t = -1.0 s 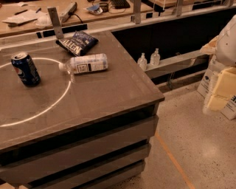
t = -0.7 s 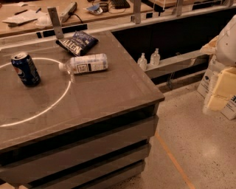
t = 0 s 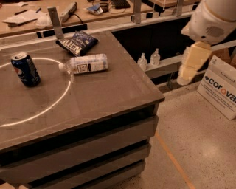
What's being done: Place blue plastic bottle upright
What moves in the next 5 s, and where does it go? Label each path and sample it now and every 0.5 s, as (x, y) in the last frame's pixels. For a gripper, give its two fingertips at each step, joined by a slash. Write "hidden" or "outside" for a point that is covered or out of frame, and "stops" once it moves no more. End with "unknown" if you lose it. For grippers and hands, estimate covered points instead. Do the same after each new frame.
clear plastic bottle with white cap: (85, 64) (85, 64) (85, 64) (85, 64) (85, 64) (85, 64) (85, 64) (85, 64) (85, 64) (86, 63) (84, 57)
robot gripper: (182, 82)/(181, 74) (161, 68)/(162, 59) (145, 63)/(146, 54) (132, 63)/(131, 53) (119, 65)/(118, 54) (105, 69)/(103, 56) (92, 74)/(91, 60) (83, 77)/(82, 62) (77, 78)/(77, 63) (78, 72)/(78, 63) (75, 63)/(75, 56)

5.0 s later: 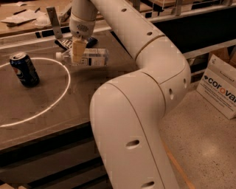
clear plastic bottle with white cap: (84, 57) (82, 50) (83, 45) (85, 44) (89, 49) (91, 54) (92, 56) (94, 59) (97, 59) stops
robot gripper: (75, 63)/(75, 56) (72, 55)/(72, 47) (76, 45)/(74, 35) (81, 44)/(78, 32) (87, 49)/(83, 37) (90, 54)/(86, 41) (90, 56)/(88, 44) (94, 58)/(91, 46) (100, 62)/(97, 47) (115, 64)/(110, 44) (130, 67)/(124, 41)

